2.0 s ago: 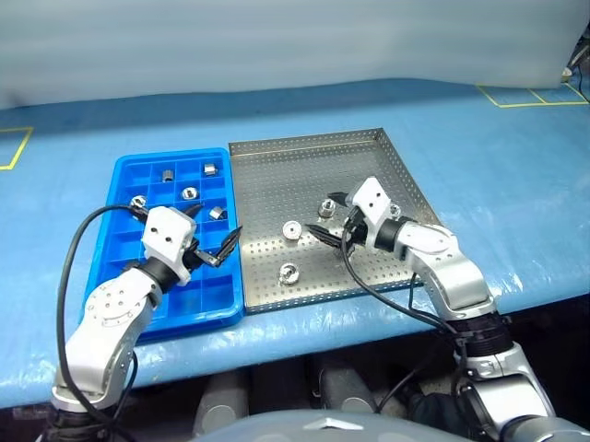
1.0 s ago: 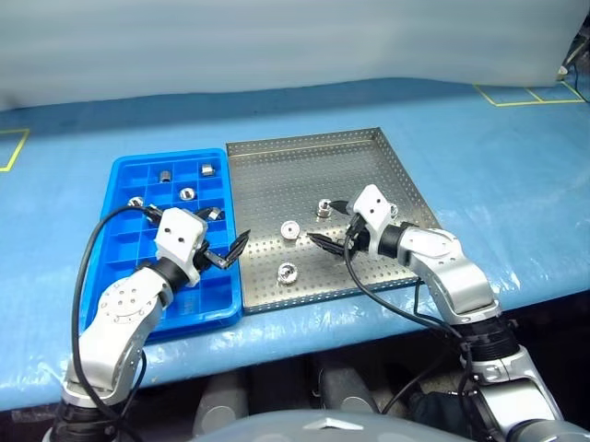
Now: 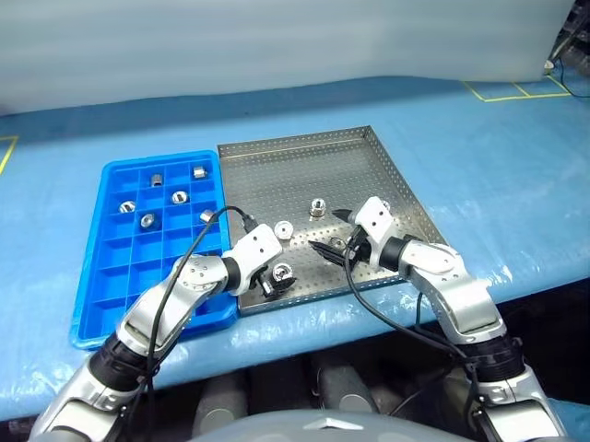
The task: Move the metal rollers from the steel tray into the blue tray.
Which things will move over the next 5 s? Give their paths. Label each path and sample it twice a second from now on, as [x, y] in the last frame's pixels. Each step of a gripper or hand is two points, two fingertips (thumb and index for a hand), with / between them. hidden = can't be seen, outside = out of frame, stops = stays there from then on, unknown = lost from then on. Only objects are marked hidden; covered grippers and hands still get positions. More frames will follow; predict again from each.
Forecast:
metal roller: [282, 273] [274, 272] [264, 257] [202, 241] [122, 242] [123, 246] [114, 258] [100, 268] [96, 271] [97, 269] [91, 274]
metal roller: [283, 230] [276, 231] [274, 231] [280, 231] [291, 231] [292, 231] [282, 230] [276, 223] [285, 203] [325, 213] [324, 213]
metal roller: [336, 246] [329, 245] [326, 245] [326, 246] hidden hidden [335, 247] [324, 245] [321, 244] [322, 245] [317, 243]
metal roller: [317, 207] [309, 206] [307, 206] [313, 207] [325, 208] [327, 209] [316, 209] [304, 209] [300, 207] [301, 206] [296, 205]
metal roller: hidden hidden hidden [377, 232] [390, 237] [391, 238] [388, 237] hidden hidden hidden [358, 226]
metal roller: [381, 209] hidden hidden [376, 208] [389, 213] [390, 214] [379, 210] [366, 205] [360, 203] [364, 203] [357, 202]
left gripper: [274, 249]/[297, 278] [269, 255]/[287, 280] [262, 246]/[278, 261] [199, 232]/[217, 240] [113, 237]/[137, 235] [170, 220]/[196, 226] [259, 203]/[282, 223] [262, 217]/[279, 236] [257, 219]/[277, 235] [266, 219]/[287, 238] [299, 226]/[317, 249]
right gripper: [308, 241]/[331, 212] [306, 243]/[329, 214] [295, 261]/[312, 227] [280, 277]/[293, 238] [276, 269]/[291, 232] [282, 266]/[298, 231] [295, 262]/[313, 229] [300, 261]/[319, 229] [300, 259]/[320, 227] [301, 258]/[321, 226] [311, 261]/[332, 227]
human hand: outside [551, 342]/[544, 332] [496, 292]/[491, 276] [498, 282]/[493, 259] [523, 293]/[518, 274] [530, 297]/[517, 284] [419, 261]/[405, 244] [276, 223]/[266, 198] [282, 208]/[272, 198] [328, 195]/[323, 188] [469, 226]/[456, 215]

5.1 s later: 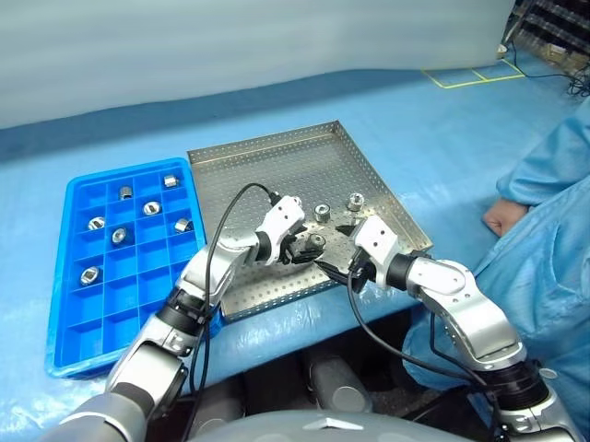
metal roller: [89, 275] [72, 291] [72, 291] [107, 264] [140, 240] [175, 241] [223, 248] [271, 255] [262, 258] [259, 257] [250, 252]
metal roller: [322, 213] [307, 211] [307, 211] [337, 217] [367, 224] [366, 223] [355, 220] [343, 216] [327, 215] [324, 214] [321, 213]
metal roller: [315, 243] [302, 240] [284, 227] [170, 268] [120, 296] hidden hidden hidden [91, 338] hidden [89, 343]
metal roller: [294, 205] [279, 205] [279, 205] [310, 208] [338, 212] [337, 212] [327, 210] [316, 207] [300, 205] [297, 206] [293, 206]
metal roller: [358, 226] [344, 220] [344, 220] [395, 240] [404, 244] hidden hidden hidden hidden [363, 226] [360, 225]
metal roller: [355, 202] [339, 198] [339, 198] [372, 208] [404, 219] [403, 219] [392, 214] [380, 209] [362, 203] [359, 202] [354, 202]
left gripper: [307, 227]/[324, 251] [306, 228]/[320, 243] [287, 217]/[301, 231] [173, 252]/[195, 262] [117, 280]/[145, 284] [141, 265]/[170, 271] [190, 239]/[219, 251] [239, 213]/[267, 231] [246, 217]/[271, 237] [245, 235]/[267, 254] [248, 241]/[266, 255]
right gripper: [313, 262]/[335, 227] [315, 262]/[337, 228] [309, 264]/[331, 232] [262, 279]/[274, 239] [249, 285]/[258, 242] [260, 277]/[271, 237] [280, 261]/[297, 226] [300, 245]/[324, 215] [287, 240]/[313, 214] [282, 240]/[307, 214] [281, 241]/[307, 214]
human hand: [502, 235]/[487, 223] [478, 227]/[464, 213] [478, 227]/[464, 213] [505, 244]/[485, 230] [319, 230]/[306, 218] [204, 212]/[196, 203] [239, 209]/[229, 205] [274, 206]/[262, 206] [462, 200]/[438, 192] [503, 240]/[490, 231] [498, 236]/[484, 227]

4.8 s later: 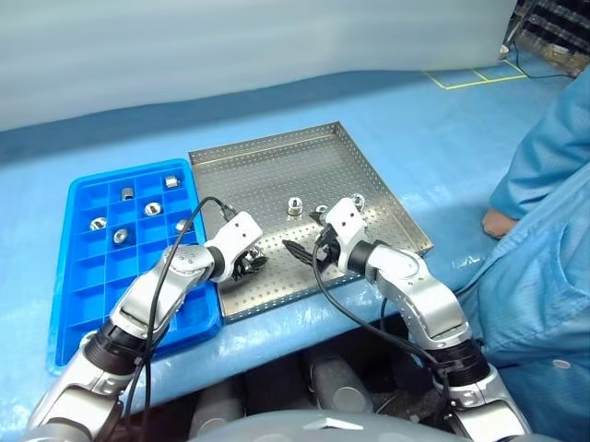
metal roller: [253, 255] [247, 248] [168, 238] [115, 240] hidden [118, 252] [117, 253] [115, 253] [124, 245] [135, 240] [135, 241]
metal roller: [322, 213] [319, 213] [339, 217] [354, 220] [356, 221] hidden hidden hidden [354, 221] [361, 223] [362, 224]
metal roller: [89, 341] [88, 346] [102, 327] [114, 312] hidden [108, 320] [107, 321] hidden [116, 311] [123, 305] [122, 305]
metal roller: [294, 206] [290, 206] [311, 207] [327, 209] [329, 209] [320, 209] [316, 211] [308, 204] [208, 245] [189, 250] [181, 247]
metal roller: [360, 225] hidden hidden [392, 238] [394, 239] hidden [383, 235] [382, 234] [389, 239] [398, 243] [399, 244]
metal roller: [356, 202] [352, 202] [373, 208] [390, 214] [392, 215] [383, 212] [381, 211] [380, 210] [388, 214] [397, 218] [399, 219]
left gripper: [249, 243]/[267, 259] [247, 237]/[264, 249] [164, 229]/[186, 234] [107, 233]/[131, 234] [123, 202]/[162, 206] [214, 213]/[245, 228] [241, 221]/[269, 239] [177, 206]/[217, 215] [97, 226]/[138, 227] [66, 246]/[110, 245] [89, 261]/[133, 260]
right gripper: [282, 240]/[309, 214] [278, 242]/[305, 215] [262, 259]/[282, 225] [252, 268]/[268, 231] [258, 258]/[277, 224] [282, 222]/[307, 202] [299, 214]/[318, 196] [297, 206]/[314, 192] [196, 255]/[212, 233] [176, 262]/[192, 239] [168, 260]/[184, 236]
human hand: [501, 238]/[486, 228] [494, 235]/[480, 226] [521, 254]/[506, 244] [541, 270]/[525, 259] [543, 273]/[527, 262] [534, 264]/[517, 254] [534, 263]/[514, 252] [537, 264]/[513, 250] [550, 282]/[525, 262] outside outside

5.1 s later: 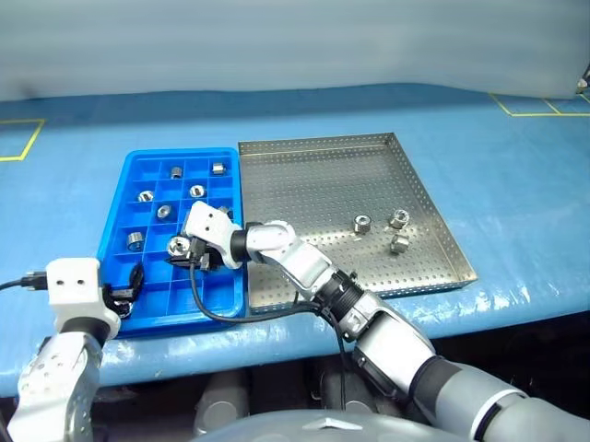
metal roller: [135, 241] [145, 234] [156, 228] [164, 224] [146, 236] [109, 257] [110, 256] [120, 250] [130, 244] [136, 239] [137, 239]
metal roller: [362, 224] [372, 228] [382, 232] [389, 235] hidden [339, 219] [340, 218] [276, 214] [212, 211] [197, 224] [199, 224]
metal roller: [122, 306] [131, 298] [140, 290] [147, 284] hidden [100, 327] [101, 326] hidden hidden hidden hidden
metal roller: [179, 247] [179, 245] [182, 244] [184, 250] hidden hidden [137, 286] [145, 281] [153, 275] [158, 271] [159, 270]
metal roller: [399, 244] [409, 250] [419, 256] [426, 261] hidden hidden hidden hidden [398, 242] stops
metal roller: [399, 219] [410, 225] [421, 231] [429, 235] [412, 223] hidden [376, 208] [385, 212] [394, 216] [399, 218] [401, 219]
left gripper: [96, 263]/[140, 262] [95, 273]/[139, 270] [94, 283]/[139, 278] [99, 274]/[144, 272] [217, 202]/[249, 214] [243, 204]/[272, 219] [242, 209]/[272, 224] [196, 224]/[230, 236] [150, 240]/[187, 248] [136, 247]/[174, 255] [141, 248]/[179, 256]
right gripper: [166, 260]/[183, 235] [166, 257]/[181, 233] [169, 257]/[181, 232] [163, 226]/[180, 194] [290, 197]/[315, 175] [321, 212]/[349, 198] [327, 218]/[348, 206] [263, 219]/[284, 202] [198, 219]/[220, 198] [184, 232]/[204, 212] [188, 232]/[206, 213]
human hand: outside outside outside outside outside [576, 255]/[557, 242] [578, 257]/[558, 244] [582, 265]/[569, 254] [586, 274]/[580, 263] outside outside

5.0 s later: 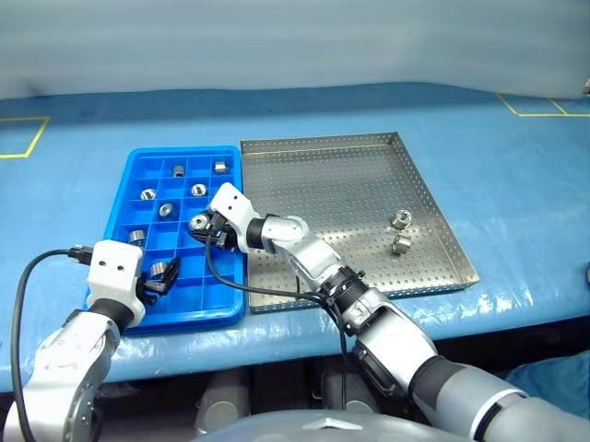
metal roller: [137, 239] hidden [123, 248] [121, 249] [119, 251] [117, 252] hidden [132, 241] [136, 239] [136, 239] hidden
metal roller: [199, 224] [195, 233] hidden hidden [179, 245] hidden [181, 245] [192, 239] stops
metal roller: hidden hidden [111, 315] [111, 316] [109, 319] [108, 320] [108, 320] [118, 308] [122, 305] [122, 305] hidden
metal roller: [159, 270] [163, 269] hidden hidden hidden hidden [144, 282] [156, 273] [160, 271] [160, 271] hidden
metal roller: [401, 245] [403, 246] hidden [383, 235] [383, 233] [366, 232] [260, 219] [167, 305] [173, 305] [185, 295] [183, 293]
metal roller: [401, 219] [403, 220] hidden hidden [383, 210] hidden [382, 211] [395, 217] stops
left gripper: [141, 248]/[179, 256] [161, 239]/[198, 248] [215, 216]/[248, 229] [234, 212]/[264, 228] [237, 214]/[267, 229] [231, 215]/[262, 230] [143, 228]/[179, 238] [105, 244]/[146, 256] [115, 243]/[155, 255] [127, 237]/[167, 249] [181, 229]/[215, 242]
right gripper: [188, 232]/[206, 213] [178, 207]/[200, 177] [297, 201]/[324, 183] [350, 221]/[382, 208] [370, 228]/[394, 221] [353, 239]/[372, 223] [249, 212]/[262, 202] [151, 298]/[161, 285] [158, 299]/[169, 285] [151, 283]/[171, 262] [298, 192]/[325, 180]

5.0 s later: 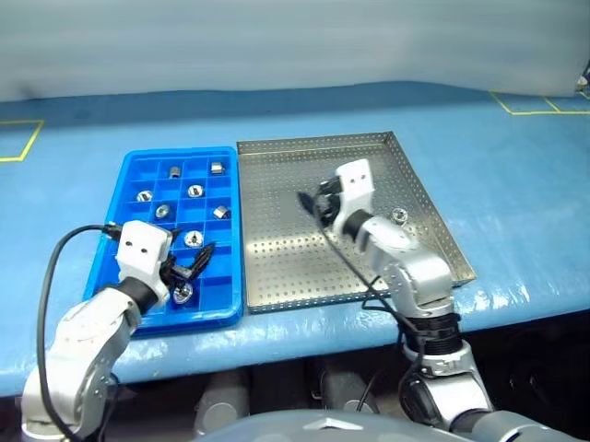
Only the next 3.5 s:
metal roller: hidden [120, 251] [117, 252] [117, 252] [121, 249] hidden [136, 240] [123, 250]
metal roller: [194, 239] [182, 245] [180, 246] [180, 246] [183, 244] [195, 239] [195, 239] hidden
metal roller: hidden [145, 281] [143, 283] [143, 283] hidden [158, 272] hidden hidden
metal roller: [398, 217] hidden [380, 210] [376, 206] [253, 207] [211, 250] [218, 260] [207, 265]
left gripper: [181, 229]/[215, 242] [274, 204]/[301, 226] [278, 215]/[304, 237] [270, 219]/[296, 239] [172, 228]/[206, 239] [137, 237]/[174, 244] [188, 217]/[222, 230] [199, 211]/[239, 227]
right gripper: [298, 192]/[325, 180] [356, 201]/[390, 192] [368, 207]/[392, 202] [364, 208]/[387, 197] [241, 211]/[263, 200] [202, 260]/[224, 239] [277, 221]/[295, 202] [299, 230]/[323, 203]

